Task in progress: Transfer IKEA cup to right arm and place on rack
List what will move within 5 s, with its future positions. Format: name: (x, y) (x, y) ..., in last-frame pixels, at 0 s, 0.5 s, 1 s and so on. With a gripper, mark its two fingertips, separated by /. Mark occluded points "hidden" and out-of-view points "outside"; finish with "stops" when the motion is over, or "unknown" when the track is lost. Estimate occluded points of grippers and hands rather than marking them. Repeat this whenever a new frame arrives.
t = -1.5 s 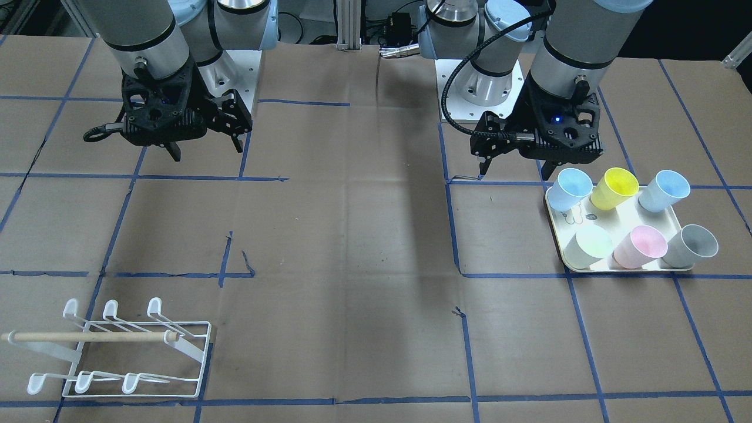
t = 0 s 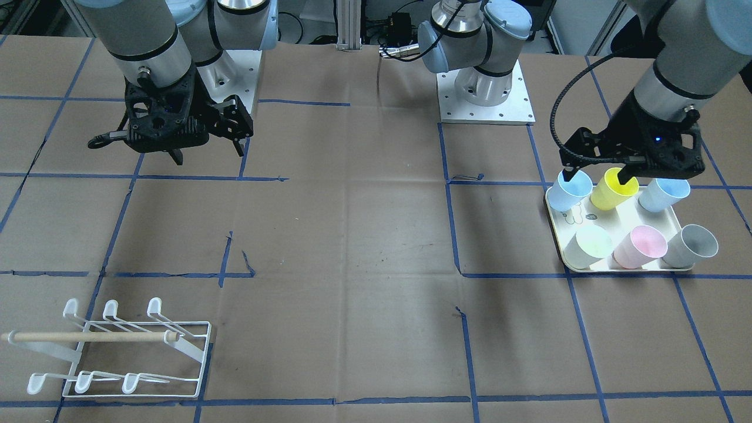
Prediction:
white cup: (587, 246) (587, 246) (587, 246) (587, 246) (587, 246) (587, 246) (587, 246) (590, 245) (605, 225) (601, 226) (581, 245)
robot's left gripper: (615, 180)/(565, 178) (641, 199)/(593, 198) (622, 228)/(579, 228) (606, 233)/(567, 234) (602, 235)/(562, 236) (596, 239)/(557, 240) (591, 241)/(566, 242) (580, 243)/(579, 243) (591, 224)/(590, 224) (604, 197)/(603, 197) (578, 223)/(577, 222)
robot's right gripper: (240, 152)/(185, 160) (240, 153)/(184, 161) (239, 153)/(184, 161) (239, 153)/(184, 161) (239, 153)/(184, 161) (239, 153)/(184, 160) (239, 153)/(184, 161) (239, 153)/(184, 161) (239, 152)/(183, 160) (248, 179)/(193, 186) (308, 196)/(266, 208)

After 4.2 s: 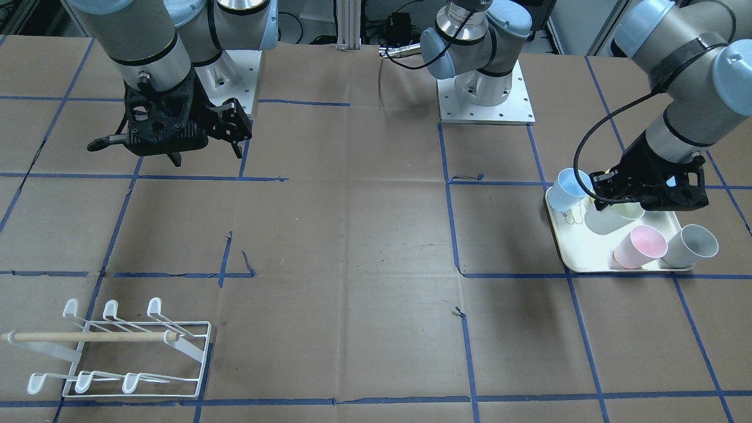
white cup: (612, 215) (593, 234) (573, 253) (517, 270) (473, 269) (430, 264) (396, 244) (374, 230) stops
robot's left gripper: (599, 208)/(597, 208) (597, 203)/(596, 203) (562, 235)/(560, 234) (508, 248)/(507, 247) (461, 241)/(460, 240) (422, 247)/(421, 246) (383, 230)/(382, 228) (366, 204)/(365, 203) stops
robot's right gripper: (239, 156)/(183, 163) (273, 194)/(222, 203) (314, 196)/(278, 206) (306, 198)/(290, 201) (311, 183)/(312, 188) (323, 187)/(324, 191) (322, 186)/(324, 191) (325, 196)/(325, 199) (328, 212)/(328, 212) (348, 225)/(344, 223) (358, 239)/(353, 235)

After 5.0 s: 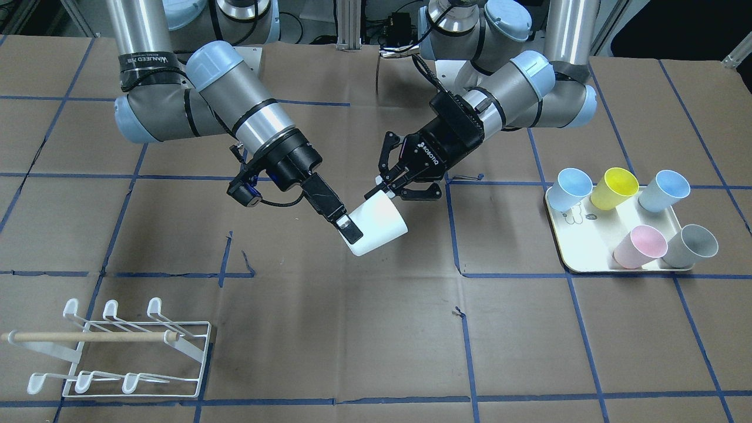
white cup: (375, 224) (375, 224) (376, 224) (377, 224) (372, 227) (359, 234) (325, 251) (239, 291) (128, 327) (114, 346) (111, 362)
robot's left gripper: (367, 202)/(366, 201) (367, 202)/(366, 201) (367, 202)/(366, 201) (368, 204)/(367, 202) (379, 214)/(362, 193) (414, 223)/(377, 179) (471, 220)/(430, 177) (527, 261)/(479, 234) (539, 250)/(491, 245) (533, 193)/(482, 191) (553, 165)/(501, 166)
robot's right gripper: (357, 238)/(352, 234) (365, 242)/(358, 238) (366, 246)/(360, 242) (367, 248)/(362, 244) (368, 248)/(363, 244) (366, 249)/(362, 246) (316, 274)/(309, 277) (241, 307)/(211, 322) (145, 341)/(92, 356) (90, 375)/(30, 387) (100, 391)/(44, 403)

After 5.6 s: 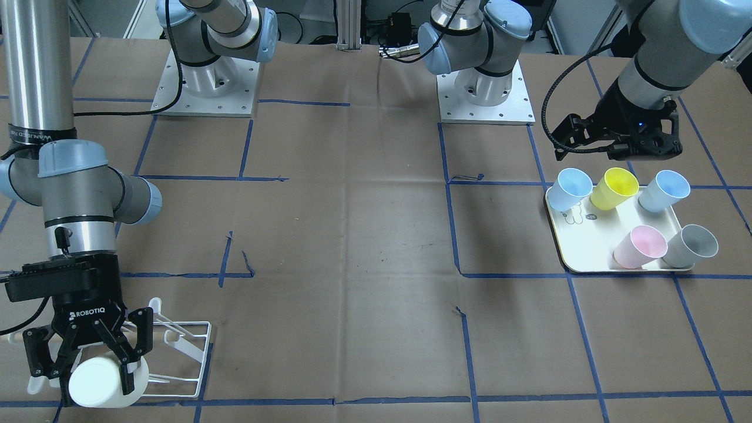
white cup: (108, 381) (121, 382) (133, 384) (142, 385) stops
light blue cup: (570, 189) (570, 189) (570, 189) (570, 189) (570, 190) (575, 182) (581, 172) (587, 162) (599, 164) (602, 180) (585, 220)
robot's left gripper: (605, 156)/(557, 158) (618, 150)/(576, 151) (589, 169)/(550, 169) (579, 184)/(542, 184) (584, 189)/(546, 190) (572, 188)/(548, 188) (557, 184)/(556, 184) (571, 159)/(570, 159) (601, 134)/(600, 134) (591, 167)/(590, 167) (581, 198)/(580, 197)
robot's right gripper: (124, 393)/(72, 405) (138, 395)/(88, 407) (151, 387)/(82, 404) (141, 388)/(67, 405) (125, 366)/(54, 382) (194, 308)/(147, 325) (266, 263)/(261, 272) (265, 257)/(278, 259) (263, 261)/(276, 262) (249, 260)/(265, 262) (244, 264)/(261, 265)

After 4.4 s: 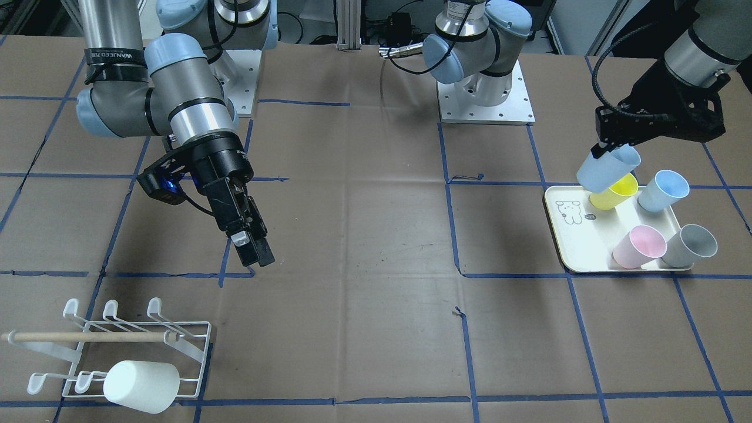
light blue cup: (607, 168) (590, 208) (573, 249) (509, 262) (447, 260) (396, 238) (380, 231) (370, 225) (361, 220) stops
robot's left gripper: (595, 155)/(594, 155) (584, 191)/(583, 190) (564, 221)/(562, 219) (502, 247)/(500, 246) (442, 234)/(440, 232) (392, 214)/(391, 212) (363, 200)/(362, 199) stops
robot's right gripper: (253, 262)/(269, 263) (244, 262)/(261, 263) (247, 269)/(264, 268) (249, 269)/(265, 268) (244, 272)/(261, 271) (257, 271)/(272, 270) (280, 263)/(289, 261) (298, 237)/(304, 238) (302, 220)/(308, 226) (317, 216)/(321, 223) (335, 225)/(336, 231)

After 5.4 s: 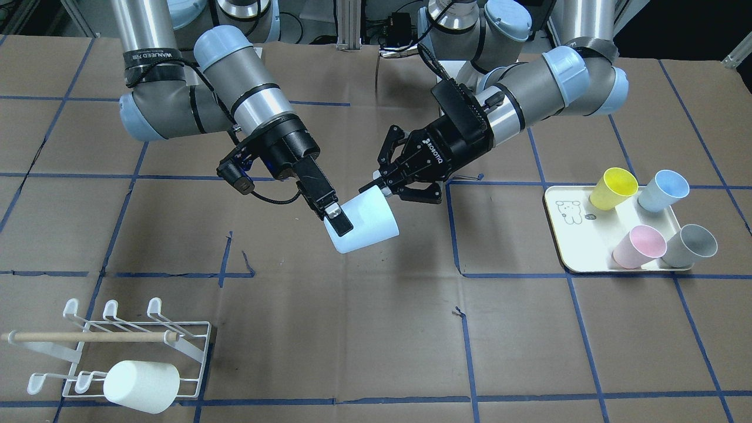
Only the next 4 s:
light blue cup: (361, 220) (361, 220) (362, 220) (363, 220) (363, 220) (348, 230) (301, 247) (191, 276) (81, 305)
robot's left gripper: (361, 197)/(361, 196) (362, 198)/(361, 196) (362, 198)/(361, 196) (362, 198)/(361, 196) (369, 209)/(356, 186) (412, 224)/(379, 174) (456, 245)/(414, 199) (525, 289)/(471, 262) (551, 278)/(495, 268)
robot's right gripper: (346, 231)/(345, 236) (353, 231)/(351, 235) (355, 232)/(353, 236) (357, 235)/(355, 238) (358, 235)/(355, 239) (353, 239)/(350, 243) (302, 263)/(299, 269) (219, 286)/(200, 299) (99, 312)/(54, 324)

